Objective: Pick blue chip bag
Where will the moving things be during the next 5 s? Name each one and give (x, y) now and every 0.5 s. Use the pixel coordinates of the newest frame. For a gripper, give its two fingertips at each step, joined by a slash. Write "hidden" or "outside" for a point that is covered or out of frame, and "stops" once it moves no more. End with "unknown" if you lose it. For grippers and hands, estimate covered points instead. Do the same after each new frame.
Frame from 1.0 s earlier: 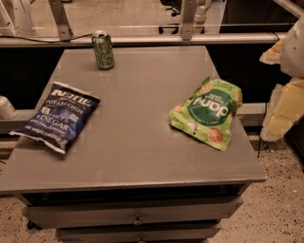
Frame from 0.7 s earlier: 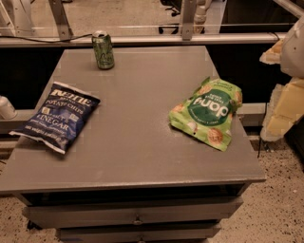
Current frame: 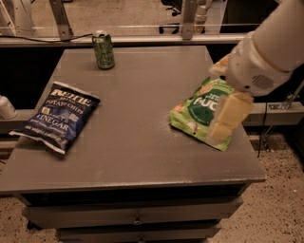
blue chip bag: (58, 117) (58, 117) (58, 117) (58, 117) (58, 117) (58, 117) (58, 117) (58, 115) (58, 110) (60, 104) (62, 97)
robot gripper with yellow fingers: (211, 142)/(210, 71) (168, 141)/(172, 75) (144, 139)/(152, 75) (132, 133)/(141, 71) (111, 123)/(119, 65) (89, 121)/(96, 65) (73, 123)/(78, 67) (61, 122)/(65, 73) (54, 113)/(56, 84) (55, 106)/(56, 87) (59, 94)/(60, 82)

